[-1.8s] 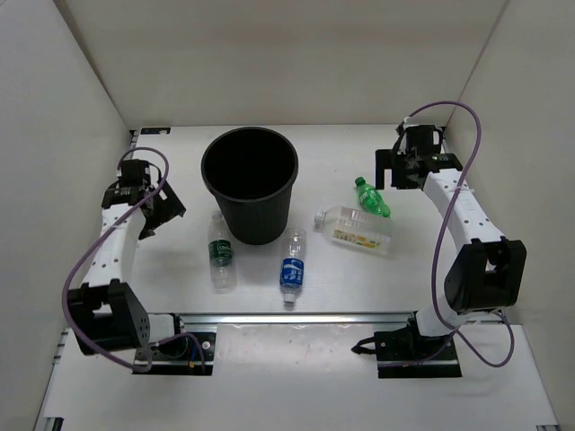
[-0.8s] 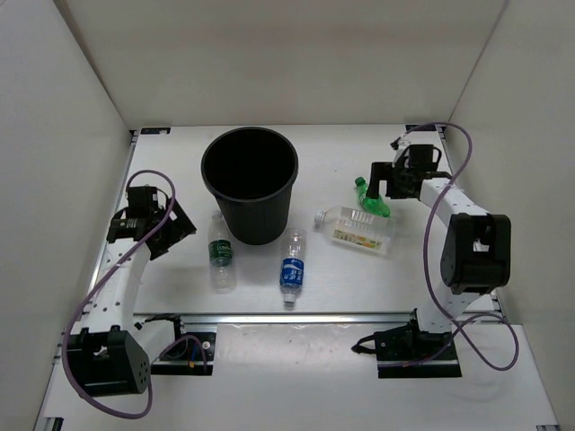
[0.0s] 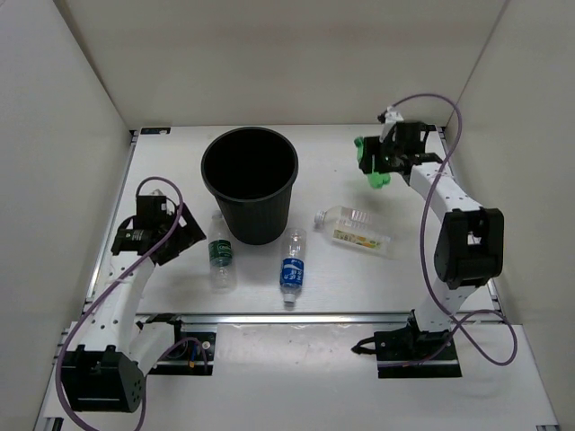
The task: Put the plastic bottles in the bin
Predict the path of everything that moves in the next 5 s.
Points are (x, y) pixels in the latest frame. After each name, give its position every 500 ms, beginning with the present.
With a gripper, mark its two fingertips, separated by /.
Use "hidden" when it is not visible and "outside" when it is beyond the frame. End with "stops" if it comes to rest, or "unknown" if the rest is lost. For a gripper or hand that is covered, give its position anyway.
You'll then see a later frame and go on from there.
small green bottle: (372, 164) (295, 173) hidden hidden hidden hidden hidden hidden hidden hidden hidden
clear bottle with green label: (221, 252) (221, 252) (221, 252) (217, 250) (192, 218) (199, 126) (235, 151) (247, 184) stops
large clear bottle with yellow label: (357, 230) (357, 230) (357, 230) (357, 230) (357, 230) (357, 230) (357, 230) (357, 230) (356, 230) (349, 227) (311, 137)
robot's left gripper: (177, 253)/(203, 236) (182, 258)/(208, 243) (196, 256)/(224, 245) (202, 266)/(229, 257) (193, 261)/(215, 253) (171, 134)/(198, 124) (227, 137)/(260, 134) (188, 135)/(224, 128) (176, 151)/(211, 143) (160, 164)/(194, 152) (156, 179)/(189, 166)
robot's right gripper: (361, 165)/(377, 163) (258, 114)/(273, 102) (254, 149)/(275, 129) (313, 137)/(339, 118) (329, 139)/(356, 125) (326, 205)/(357, 194) (334, 229)/(365, 222) (351, 222)/(378, 208) (348, 230)/(365, 209) (341, 237)/(354, 217) (339, 160)/(362, 137)

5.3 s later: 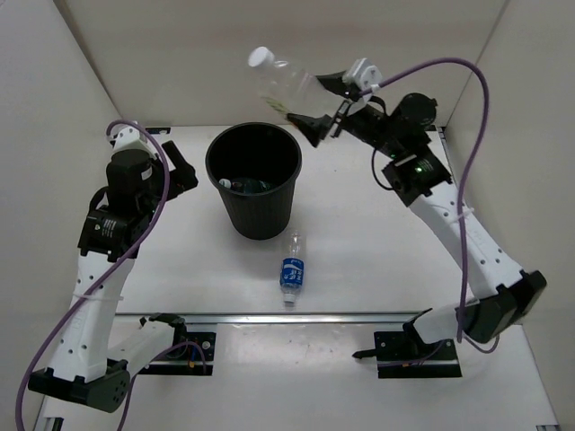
large clear bottle with yellow label: (292, 90) (254, 153) (251, 182) stops
clear bottle with blue label: (292, 266) (292, 266) (292, 266) (292, 266) (292, 264) (293, 259) (289, 206) (267, 104) (277, 160) stops
robot's left gripper: (159, 181)/(191, 168) (163, 182)/(195, 169) (187, 178)/(220, 171) (262, 257)/(290, 263) (269, 276)/(298, 280) (281, 274)/(303, 278) (311, 244)/(333, 250) (259, 133)/(288, 136) (237, 157)/(270, 162) (161, 160)/(195, 149) (130, 205)/(160, 188)
robot's right gripper: (289, 112)/(311, 80) (242, 149)/(256, 122) (279, 129)/(301, 102) (351, 157)/(383, 146) (350, 178)/(381, 169) (358, 183)/(390, 176) (363, 182)/(394, 175) (365, 172)/(396, 166) (362, 167)/(393, 161) (370, 174)/(403, 172) (398, 198)/(432, 207)

